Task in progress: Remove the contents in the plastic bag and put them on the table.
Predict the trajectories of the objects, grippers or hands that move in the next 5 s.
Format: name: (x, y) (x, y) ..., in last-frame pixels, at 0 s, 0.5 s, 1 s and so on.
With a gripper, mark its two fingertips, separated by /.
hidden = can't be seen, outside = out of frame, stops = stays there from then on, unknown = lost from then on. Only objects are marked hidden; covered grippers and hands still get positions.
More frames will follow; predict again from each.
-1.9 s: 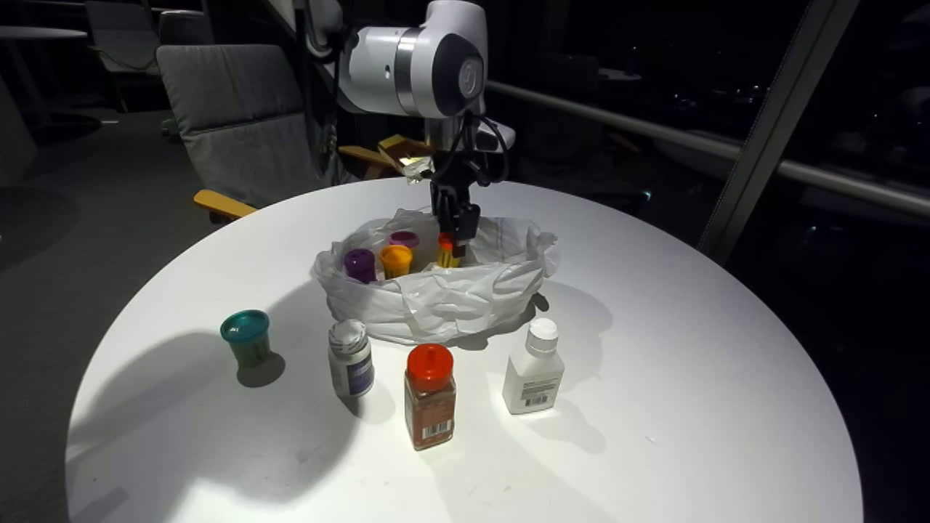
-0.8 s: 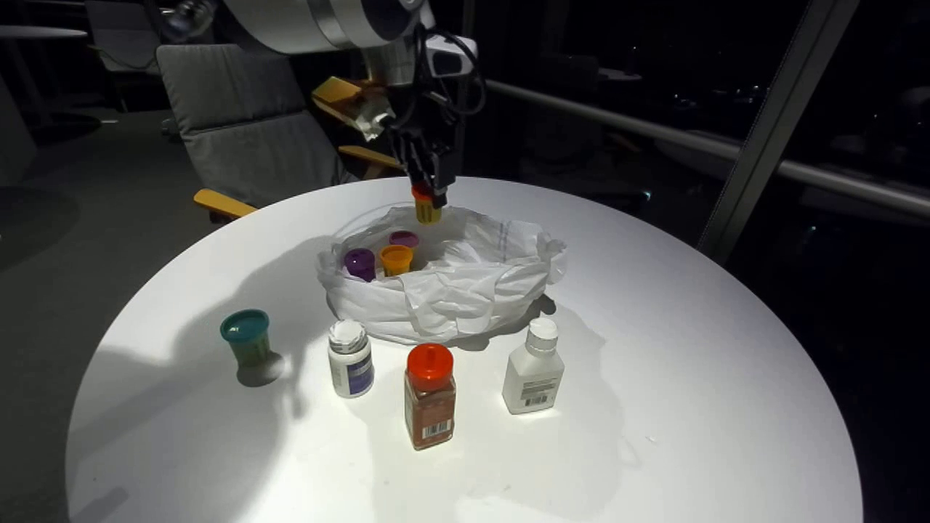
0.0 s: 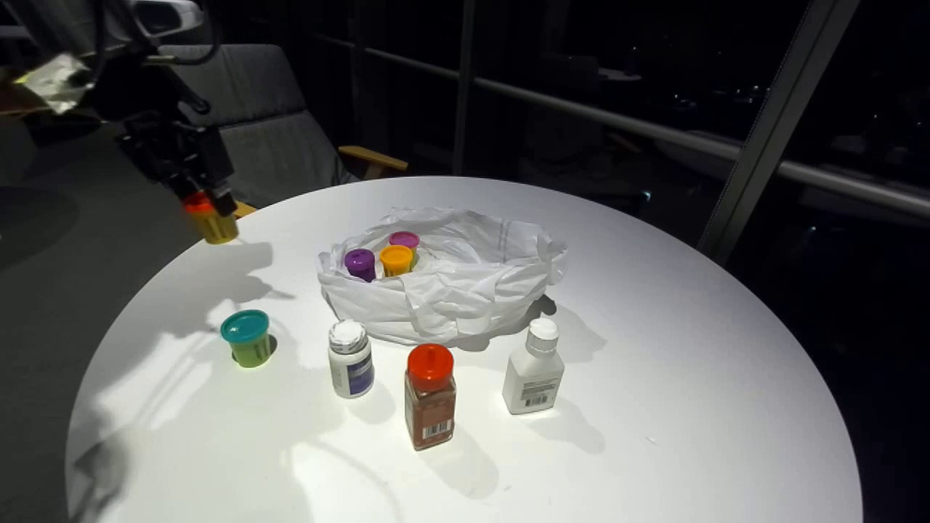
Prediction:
yellow tub with red lid: (211, 218) (160, 242) (196, 269) (224, 286) stops
gripper: (227, 210)/(199, 209) (174, 234)/(145, 233) (225, 257)/(200, 256) (272, 222)/(232, 213) (344, 177)/(307, 162) (345, 177)/(308, 161) (365, 202)/(321, 197) (379, 218)/(331, 223) (404, 217)/(357, 225) (422, 230)/(375, 242) (432, 231)/(386, 242)

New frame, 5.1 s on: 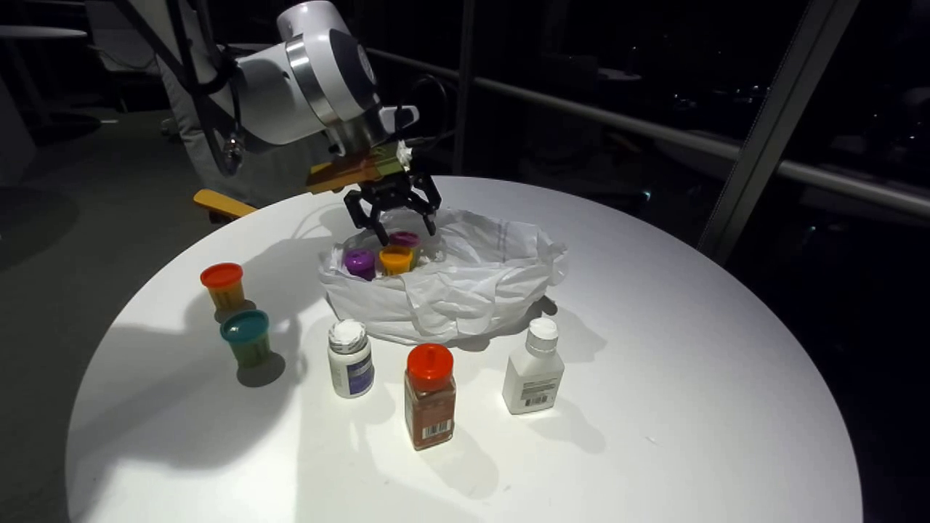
yellow tub with pink lid: (404, 248) (412, 251) (397, 241) (360, 237) (254, 269) (248, 288) (249, 299) (262, 299) stops
gripper: (432, 232)/(388, 243) (431, 244)/(404, 250) (435, 239)/(409, 244) (385, 223)/(359, 227) (277, 258)/(251, 261) (251, 270)/(225, 272) (284, 291)/(255, 291) (305, 270)/(259, 268) (353, 233)/(313, 222) (367, 237)/(333, 218) (355, 263)/(330, 238)

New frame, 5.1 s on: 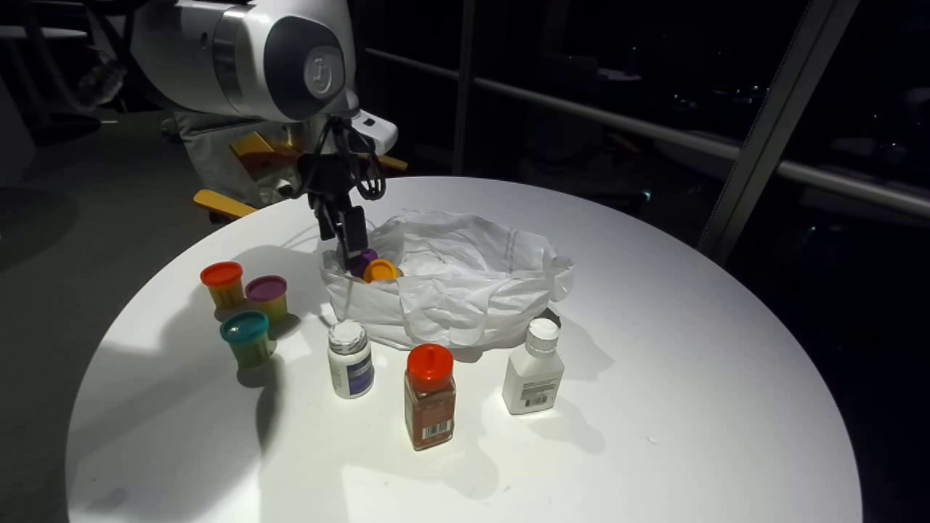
purple toy shaker: (363, 267) (363, 267) (363, 267) (364, 267) (366, 265) (368, 264) (356, 273) (332, 291) (307, 309) (289, 333) (276, 356)
gripper: (353, 266)/(329, 239) (346, 268)/(333, 235) (353, 267)/(350, 231) (361, 272)/(363, 234) (359, 270)/(362, 240) (362, 267)/(365, 247) (361, 253)/(364, 231) (324, 267)/(325, 240) (292, 315)/(291, 281) (266, 344)/(262, 310) (267, 362)/(262, 321)

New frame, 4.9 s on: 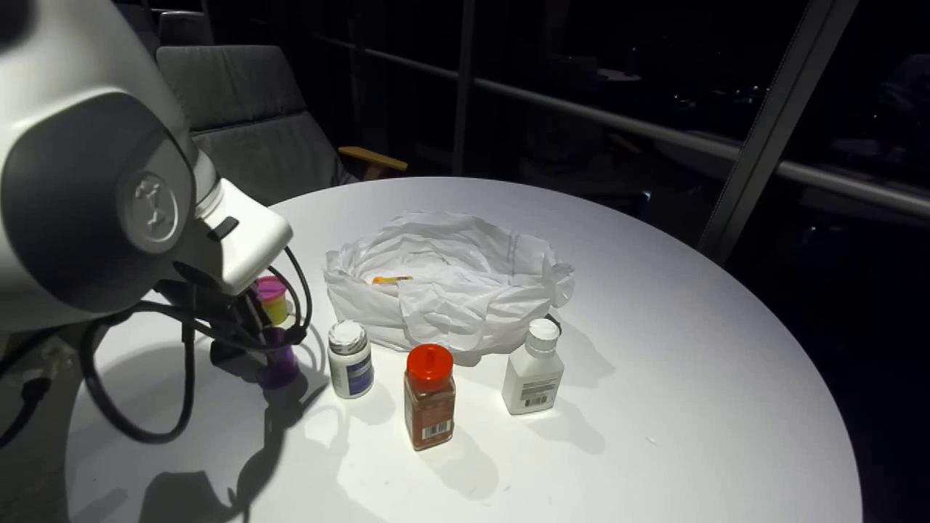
yellow tub with orange lid: (391, 288) (391, 288) (391, 288) (391, 288) (391, 288) (391, 288) (391, 284) (394, 267) (391, 252) (361, 283) (330, 331)
white pill bottle with purple label: (350, 359) (350, 359) (350, 359) (350, 359) (350, 359) (350, 359) (350, 359) (350, 359) (350, 359) (347, 367) (338, 385)
gripper: (263, 362)/(259, 324) (304, 337)/(296, 279) (322, 236)/(302, 208) (350, 213)/(320, 203) (401, 243)/(369, 233) (414, 276)/(379, 261) (409, 298)/(382, 284) (412, 291)/(398, 281) (409, 257)/(396, 246) (372, 310)/(360, 295) (353, 332)/(340, 314)

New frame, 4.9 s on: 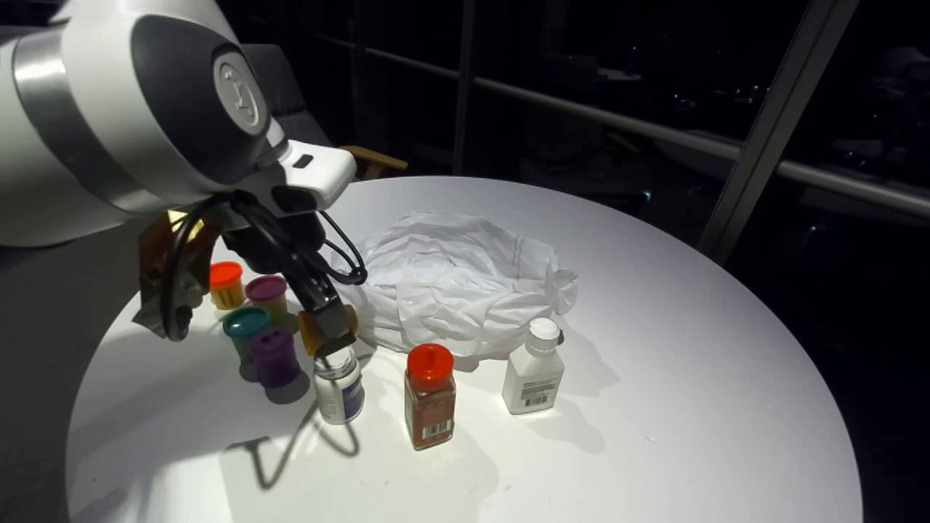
yellow tub with orange lid: (328, 328) (334, 339) (339, 350) (344, 360) (350, 366) stops
white pill bottle with purple label: (339, 384) (338, 389) (336, 395) (336, 400) stops
gripper: (345, 341)/(332, 323) (362, 325)/(348, 308) (351, 355)/(339, 339) (364, 346)/(346, 323) (376, 195)/(351, 184) (405, 101)/(366, 110) (419, 156)/(379, 158) (422, 212)/(388, 207) (423, 214)/(390, 209) (427, 232)/(395, 226) (446, 285)/(412, 277)

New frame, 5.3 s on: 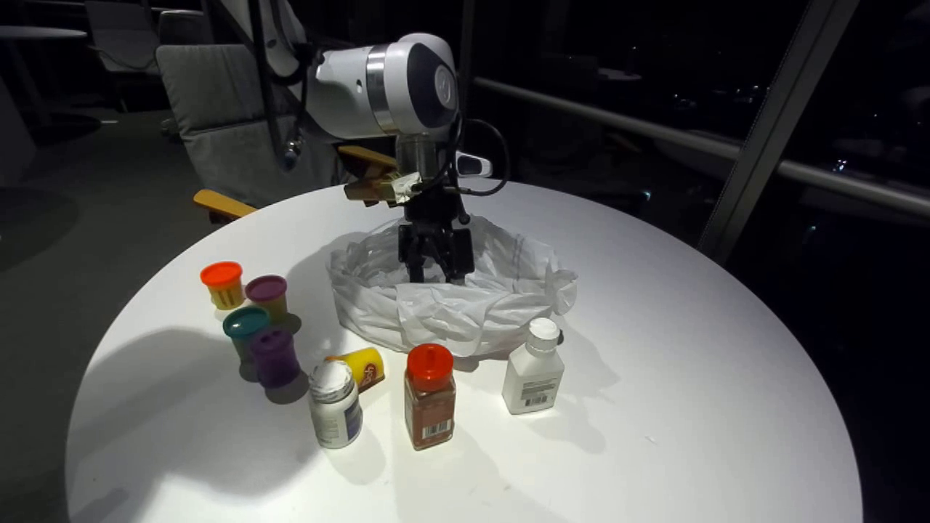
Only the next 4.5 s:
red toy strawberry: hidden hidden hidden hidden (384, 263) (337, 227) (322, 234) (308, 241) (299, 245) (295, 246)
gripper: (455, 304)/(420, 293) (446, 315)/(407, 304) (439, 322)/(413, 314) (431, 317)/(411, 309) (408, 270)/(393, 261) (339, 230)/(328, 219) (270, 221)/(263, 207) (294, 240)/(288, 224) (315, 221)/(308, 200) (298, 175)/(295, 170)

